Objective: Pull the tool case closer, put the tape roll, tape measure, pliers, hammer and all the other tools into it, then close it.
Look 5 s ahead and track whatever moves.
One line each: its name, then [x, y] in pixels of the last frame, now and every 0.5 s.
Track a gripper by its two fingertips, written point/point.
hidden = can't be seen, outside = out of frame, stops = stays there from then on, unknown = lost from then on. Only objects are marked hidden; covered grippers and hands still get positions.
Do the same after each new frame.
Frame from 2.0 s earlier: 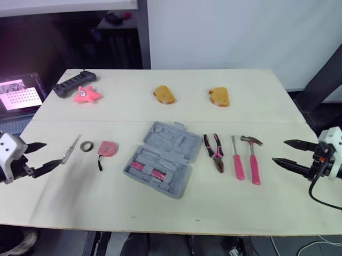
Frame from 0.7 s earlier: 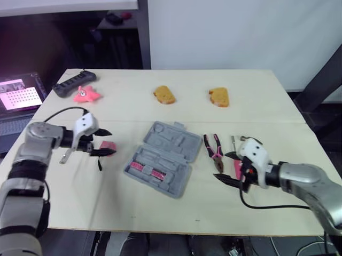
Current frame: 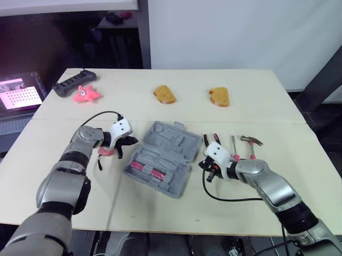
grey tool case: [163, 159] [163, 159] [165, 161] [166, 164] [167, 165] [170, 167] [173, 171] [172, 171] [172, 171] [171, 171] [168, 178]
left gripper: [138, 140]/[138, 142] [144, 142]/[145, 144] [145, 147]/[145, 149] [142, 154]/[142, 156] [137, 158]/[137, 160] [141, 161]/[141, 163] [142, 169]/[142, 170] [142, 167]/[142, 168] [144, 166]/[143, 168] [145, 166]/[145, 168] [142, 172]/[142, 174]
right gripper: [199, 163]/[198, 164] [195, 164]/[194, 165] [190, 161]/[189, 162] [191, 162]/[190, 163] [192, 165]/[192, 167] [191, 168]/[191, 170] [192, 168]/[192, 170] [194, 168]/[194, 169] [194, 167]/[194, 168] [194, 166]/[194, 167] [192, 173]/[192, 175]

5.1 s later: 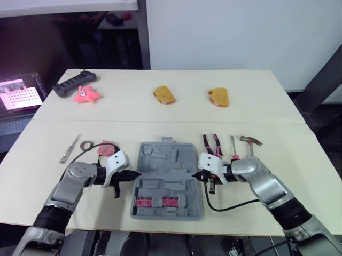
grey tool case: [167, 180] [166, 187] [162, 198] [162, 202] [164, 205] stops
left gripper: [142, 174]/[141, 175] [140, 179]/[139, 181] [136, 188]/[135, 190] [134, 194]/[134, 195] [136, 196]/[135, 198] [120, 189]/[122, 194] [72, 169]/[86, 184] [33, 172]/[54, 182] [30, 175]/[54, 183] [41, 171]/[63, 179] [62, 157]/[79, 164]
right gripper: [192, 175]/[191, 177] [192, 181]/[191, 182] [190, 192]/[189, 194] [189, 195]/[189, 196] [191, 198]/[190, 200] [203, 195]/[202, 199] [246, 171]/[239, 186] [268, 152]/[258, 166] [211, 138]/[211, 159] [193, 138]/[195, 162] [194, 139]/[194, 164]

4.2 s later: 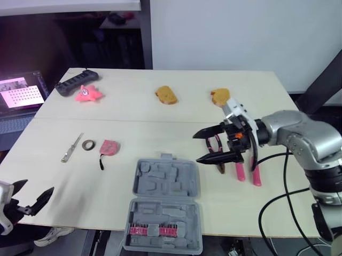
black tape roll: [87, 146] [87, 146] [87, 146] [86, 146] [89, 146] [114, 150] [136, 159] [143, 166] stops
left gripper: [28, 180]/[54, 187] [49, 166]/[70, 173] [71, 152]/[86, 158] [88, 141]/[97, 146] [93, 144]/[95, 146] [117, 151]/[119, 153] [139, 161]/[139, 163] [146, 167]/[146, 170] [147, 168]/[147, 170] [147, 165]/[147, 168] [146, 161]/[147, 165]
right gripper: [192, 138]/[196, 161] [193, 139]/[194, 163] [194, 140]/[193, 165] [195, 140]/[192, 166] [194, 140]/[191, 165] [193, 143]/[191, 169] [191, 145]/[187, 169] [190, 143]/[184, 165] stops

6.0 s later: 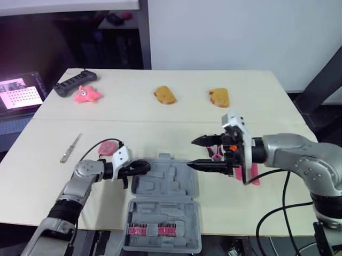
left gripper: [147, 164]/[149, 169] [107, 173]/[116, 179] [66, 183]/[84, 189] [26, 193]/[52, 198] [53, 174]/[79, 176] [79, 162]/[100, 163] [93, 158]/[108, 159] [99, 158]/[107, 159] [102, 159]/[107, 160] [104, 158]/[114, 159] [105, 155]/[111, 156]
right gripper: [191, 142]/[186, 164] [199, 138]/[195, 159] [207, 133]/[203, 153] [215, 128]/[212, 148] [198, 129]/[200, 153] [206, 132]/[207, 157] [211, 137]/[211, 162] [213, 138]/[212, 163] stops

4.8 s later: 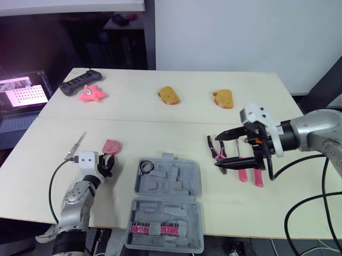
pink tape measure: [108, 148] [111, 147] [106, 171] [103, 207] [100, 207] [100, 206] [100, 206] [100, 204] [113, 179] [137, 153] [161, 151]
left gripper: [105, 154]/[114, 155] [104, 156]/[106, 156] [103, 183]/[106, 184] [99, 223]/[101, 224] [75, 218]/[96, 227] [90, 207]/[97, 225] [104, 195]/[98, 224] [104, 193]/[100, 217] [114, 168]/[113, 190] [137, 142]/[138, 165] [161, 140]/[161, 164]
right gripper: [215, 139]/[214, 164] [213, 139]/[212, 164] [201, 144]/[202, 168] [190, 145]/[192, 168] [191, 147]/[194, 171] [195, 149]/[198, 174] [199, 150]/[202, 177] [198, 147]/[202, 173] [197, 145]/[199, 167] [185, 145]/[187, 159] [162, 150]/[168, 153]

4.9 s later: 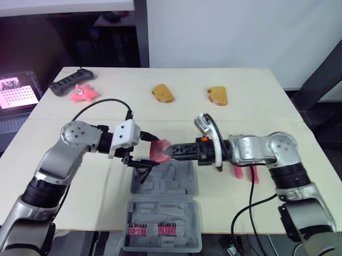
pink tape measure: [160, 151] [163, 151] [201, 165] [220, 195] [220, 199] [221, 200] [221, 200] [221, 199] [213, 190] [193, 163] [190, 165]
left gripper: [160, 140]/[160, 164] [164, 139]/[163, 163] [143, 142]/[142, 171] [134, 164]/[133, 196] [139, 169]/[136, 201] [143, 170]/[138, 203] [134, 175]/[132, 209] [125, 181]/[124, 215] [118, 184]/[118, 215] [111, 187]/[114, 217] [109, 186]/[114, 216]
right gripper: [163, 151]/[169, 154] [160, 146]/[164, 150] [199, 160]/[202, 164] [216, 191]/[218, 194] [217, 189]/[218, 196] [236, 173]/[231, 197] [227, 186]/[231, 214] [219, 188]/[222, 214] [211, 180]/[213, 201] [192, 154]/[192, 173] [189, 156]/[190, 175]

